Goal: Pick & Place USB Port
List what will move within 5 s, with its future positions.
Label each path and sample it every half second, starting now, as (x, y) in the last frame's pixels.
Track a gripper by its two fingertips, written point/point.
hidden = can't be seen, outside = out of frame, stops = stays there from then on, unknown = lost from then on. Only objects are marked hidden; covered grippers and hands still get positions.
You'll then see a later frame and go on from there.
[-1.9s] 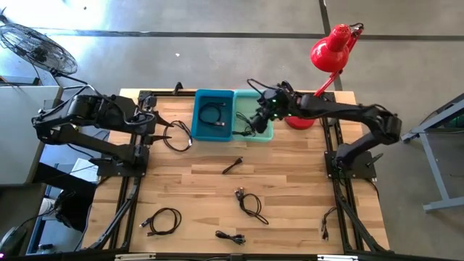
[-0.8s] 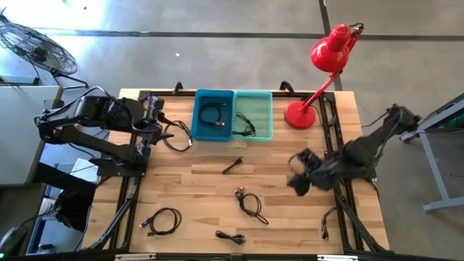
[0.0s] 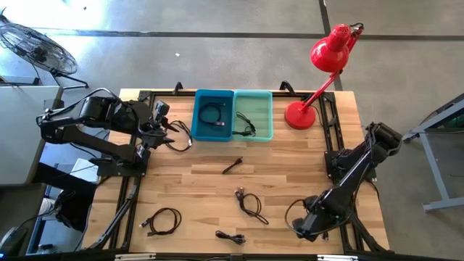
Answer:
short black USB cable: (327, 223) (327, 223) (327, 223) (327, 223) (331, 221) (319, 209) hidden hidden (246, 116) (243, 116) hidden
robot's left gripper: (179, 132)/(175, 140) (181, 141)/(177, 149) (184, 151)/(179, 159) (184, 151)/(179, 159) (184, 151)/(179, 159) (184, 151)/(179, 159) (188, 148)/(183, 157) (190, 144)/(186, 153) (183, 136)/(181, 145) (175, 129)/(174, 138) (167, 136)/(164, 147)
robot's right gripper: (316, 233)/(324, 231) (321, 225)/(330, 223) (323, 220)/(332, 218) (323, 223)/(332, 220) (326, 221)/(329, 219) (306, 212)/(306, 212) (259, 170)/(259, 170) (250, 119)/(250, 119) (250, 113)/(251, 112) (244, 108)/(248, 104) (232, 117)/(235, 111)

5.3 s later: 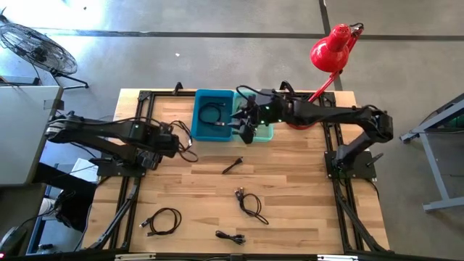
coiled black cable: (178, 136) (178, 136) (178, 136) (178, 136) (178, 136) (178, 134) (178, 133) (178, 132) (191, 126) (205, 119) (214, 116)
robot's left gripper: (169, 142)/(164, 154) (176, 148)/(171, 159) (180, 143)/(176, 153) (187, 142)/(184, 152) (183, 145)/(181, 155) (179, 146)/(179, 156) (178, 147)/(178, 149) (174, 147)/(174, 147) (187, 126)/(187, 126) (203, 122)/(203, 122) (211, 129)/(211, 129)
robot's right gripper: (229, 124)/(231, 117) (239, 134)/(239, 124) (244, 144)/(245, 133) stops

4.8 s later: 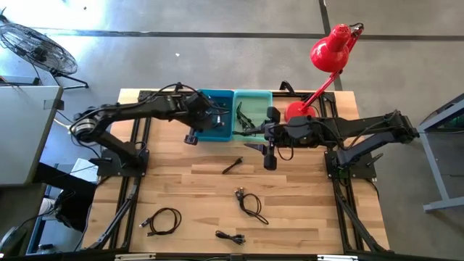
robot's left gripper: (208, 127)/(208, 127) (211, 128)/(211, 129) (212, 126)/(210, 131) (195, 130)/(193, 137) (165, 167)/(160, 174) (161, 175)/(159, 184) (167, 201)/(166, 210) (162, 214)/(161, 222) (159, 207)/(159, 215) (162, 208)/(162, 216) (161, 204)/(161, 205)
robot's right gripper: (245, 144)/(246, 134) (246, 146)/(246, 136) (247, 147)/(248, 137) (247, 141)/(248, 131) (244, 141)/(245, 131) (250, 171)/(248, 159) (278, 180)/(275, 168) (288, 192)/(283, 181) (292, 199)/(287, 188) stops

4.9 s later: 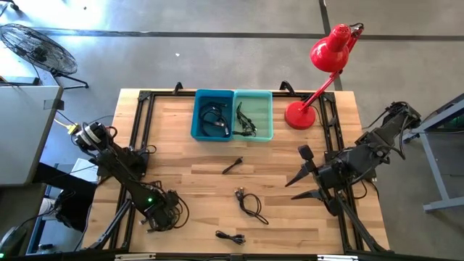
coiled black cable: (162, 218) (175, 192) (199, 125) (207, 124) (214, 123) stops
robot's left gripper: (161, 204)/(162, 206) (177, 184)/(177, 185) (199, 115)/(199, 115) (210, 101)/(210, 101) (218, 110)/(218, 112) (214, 106)/(216, 112) (220, 138)/(219, 146) (222, 155)/(223, 163) (226, 168)/(226, 176) (227, 166)/(228, 174) (224, 169)/(224, 172)
robot's right gripper: (292, 198)/(286, 188) (291, 183)/(288, 172) (290, 168)/(289, 157) (290, 163)/(289, 153) (293, 160)/(292, 150) (292, 161)/(292, 150) (293, 162)/(292, 151) (293, 161)/(292, 151) (292, 168)/(291, 158) (287, 175)/(286, 164) (288, 179)/(286, 168)

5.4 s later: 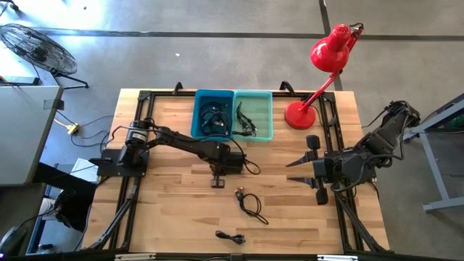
small folded black cable: hidden (236, 146) (261, 142) (267, 148) (269, 150) (268, 149) (269, 150) (269, 150) (270, 150) (269, 150) (269, 141)
robot's left gripper: (222, 171)/(222, 171) (228, 154)/(228, 154) (255, 144)/(255, 144) (264, 149)/(264, 149) (267, 153)/(267, 153) (267, 153)/(267, 153) (267, 153)/(267, 153) (267, 155)/(267, 155) (267, 154)/(267, 154) (267, 154)/(267, 154) (263, 148)/(261, 154)
robot's right gripper: (288, 178)/(286, 167) (291, 161)/(291, 151) (283, 157)/(283, 147) (278, 163)/(277, 153) (274, 162)/(272, 151) (267, 162)/(266, 151) (266, 160)/(265, 149) (274, 149)/(275, 138) (269, 154)/(267, 143) (268, 157)/(266, 149) (268, 148)/(268, 147)

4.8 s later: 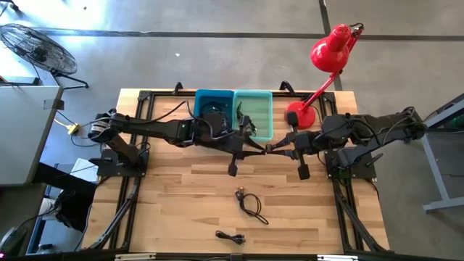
small folded black cable: (268, 149) (271, 129) (256, 126) (248, 125) stops
robot's left gripper: (267, 150)/(266, 152) (243, 143)/(242, 149) (230, 145)/(229, 151) (222, 152)/(221, 157) (222, 154)/(221, 159) (234, 164)/(231, 170) (244, 176)/(242, 181) (249, 196)/(246, 200) (254, 194)/(251, 198) (253, 196)/(250, 200) (239, 192)/(237, 195)
robot's right gripper: (267, 154)/(267, 152) (272, 131)/(272, 131) (258, 129)/(258, 129) (257, 122)/(258, 120) (262, 122)/(263, 117) (291, 133)/(291, 128) (298, 149)/(297, 144) (293, 167)/(293, 161) (292, 176)/(291, 170) (293, 178)/(292, 172) (287, 179)/(287, 173)

